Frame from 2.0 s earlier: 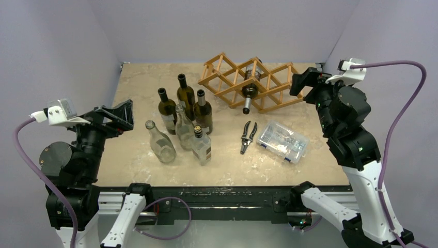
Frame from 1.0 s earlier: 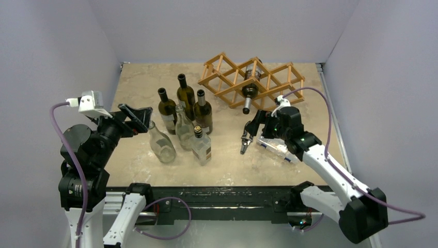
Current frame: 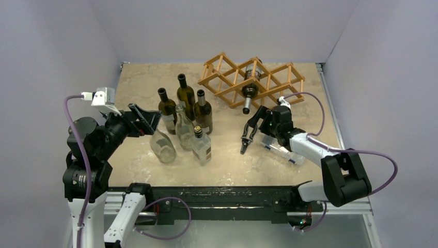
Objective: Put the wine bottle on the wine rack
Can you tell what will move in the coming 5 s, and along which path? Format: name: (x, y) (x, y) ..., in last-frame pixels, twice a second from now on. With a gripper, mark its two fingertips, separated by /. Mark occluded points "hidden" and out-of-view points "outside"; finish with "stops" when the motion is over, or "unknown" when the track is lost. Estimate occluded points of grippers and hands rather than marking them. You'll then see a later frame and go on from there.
clear square bottle with black and gold label: (201, 146) (201, 146) (201, 146) (201, 146) (201, 146) (201, 146) (201, 146) (205, 143) (212, 137) hidden hidden
clear plastic parts box: (286, 145) (307, 151) (312, 152) stops
robot's left gripper: (140, 111)/(161, 111) (143, 111)/(163, 112) (149, 111)/(168, 112) (165, 110)/(180, 113) (181, 122)/(200, 129) (193, 127)/(209, 134) (195, 128)/(206, 134) (201, 128)/(207, 132) (218, 122)/(223, 126) (226, 127)/(231, 132) (236, 142)/(241, 148)
robot's right gripper: (249, 122)/(264, 129) (265, 134)/(281, 144) (256, 133)/(273, 137) (238, 130)/(253, 128) (240, 127)/(256, 125) (240, 127)/(256, 126) (240, 127)/(256, 127) (241, 127)/(258, 127) (242, 127)/(260, 129) (242, 129)/(260, 131) (242, 131)/(259, 133)

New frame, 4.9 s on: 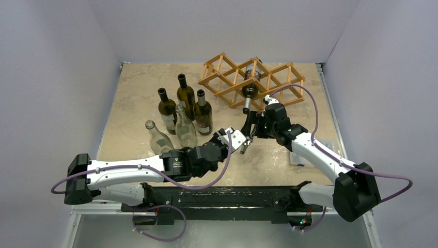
clear square bottle with black and gold label: hidden hidden (229, 143) (219, 141) (212, 142) (210, 142) (210, 143) (217, 146) (237, 148) (240, 147) (240, 146)
robot's left gripper: (228, 136)/(233, 142) (239, 145)/(244, 151) (239, 148)/(245, 156) (225, 163)/(236, 178) (221, 136)/(236, 151) (182, 87)/(204, 99) (166, 97)/(188, 107) (167, 96)/(189, 106) (171, 97)/(192, 107) (173, 98)/(194, 107) (175, 98)/(195, 108)
robot's right gripper: (242, 131)/(259, 133) (242, 131)/(260, 133) (242, 132)/(259, 133) (244, 133)/(262, 134) (235, 142)/(252, 145) (213, 138)/(229, 146) (205, 138)/(222, 147) (212, 140)/(226, 146) (230, 156)/(249, 154) (234, 162)/(253, 160) (239, 171)/(251, 169)

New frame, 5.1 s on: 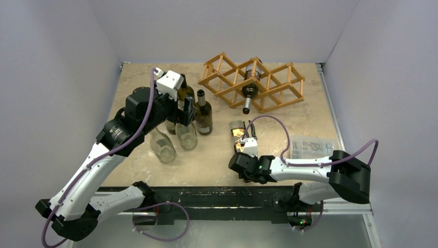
clear square bottle with black and gold label: (240, 145) (245, 143) (251, 144) (256, 140) (258, 134) (250, 135) (238, 137) stops
black-handled pliers: (249, 137) (254, 137) (257, 138) (261, 138) stops
robot's left gripper: (175, 98)/(195, 108) (175, 98)/(195, 108) (175, 98)/(195, 108) (175, 98)/(195, 108) (176, 99)/(196, 108) (176, 99)/(196, 108) (176, 99)/(196, 108) (176, 99)/(196, 109) (176, 99)/(196, 109) (182, 102)/(200, 112) (215, 134)/(229, 146)
robot's right gripper: (242, 170)/(248, 170) (244, 163)/(251, 163) (250, 165)/(256, 165) (256, 157)/(262, 157) (258, 147)/(264, 147) (244, 156)/(250, 156) (231, 159)/(247, 160) (233, 146)/(252, 147) (232, 140)/(247, 141) (233, 140)/(247, 142) (232, 141)/(244, 146)

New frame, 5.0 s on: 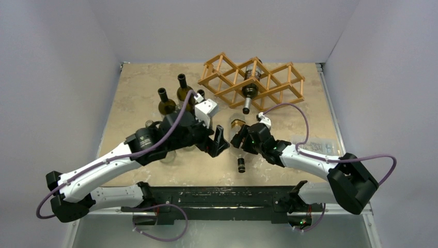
clear square bottle with black and gold label: (239, 140) (240, 142) (242, 140) (248, 138) (252, 137) (257, 135) (259, 130) (259, 123) (260, 121) (261, 117) (262, 111)
robot's left gripper: (214, 132)/(228, 144) (224, 148)/(241, 156) (230, 154)/(245, 160) (238, 155)/(245, 158) (241, 157)/(245, 159) (231, 153)/(235, 154) (231, 155)/(238, 157) (230, 151)/(239, 155) (230, 151)/(240, 156) (228, 149)/(238, 156) (224, 148)/(234, 155)
robot's right gripper: (232, 141)/(244, 145) (234, 144)/(243, 149) (234, 141)/(242, 147) (241, 137)/(248, 144) (244, 139)/(253, 145) (248, 137)/(257, 143) (250, 131)/(259, 137) (250, 124)/(259, 130) (250, 122)/(259, 128) (251, 115)/(260, 121) (252, 109)/(261, 115)

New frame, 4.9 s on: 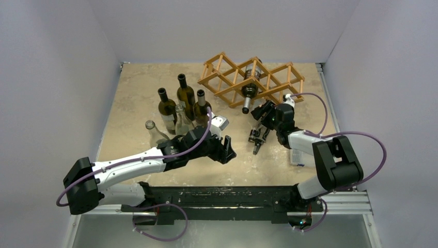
clear square bottle with black and gold label: (262, 112) (262, 106) (263, 103) (262, 105) (261, 107) (261, 107) (261, 108) (263, 102) (263, 98) (266, 92) (268, 88)
robot's right gripper: (252, 112)/(261, 118) (252, 108)/(261, 114) (251, 105)/(264, 113) (251, 112)/(265, 119) (248, 124)/(259, 132) (249, 124)/(253, 127) (251, 125)/(254, 127) (254, 121)/(258, 123) (255, 114)/(259, 117) (259, 110)/(263, 112) (263, 105)/(267, 108)

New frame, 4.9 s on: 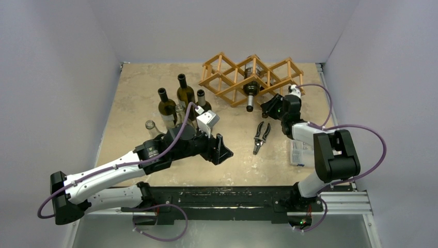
brown wine bottle with silver neck: (203, 114) (203, 114) (203, 114) (203, 114) (203, 114) (203, 114) (203, 114) (210, 116) (220, 118) (224, 120) (225, 125)
robot's left gripper: (221, 144)/(232, 153) (213, 141)/(225, 151) (207, 140)/(220, 150) (199, 135)/(213, 145) (163, 120)/(181, 131) (160, 123)/(178, 133) (161, 122)/(181, 132) (162, 122)/(181, 132) (167, 121)/(186, 132) (175, 123)/(193, 134) (172, 123)/(189, 134)
robot's right gripper: (263, 106)/(267, 108) (267, 105)/(275, 110) (273, 105)/(284, 112) (277, 100)/(290, 107) (241, 89)/(261, 88) (193, 94)/(213, 87) (194, 93)/(207, 88) (203, 95)/(209, 92) (225, 110)/(231, 107) (237, 135)/(243, 132) (239, 152)/(244, 150)

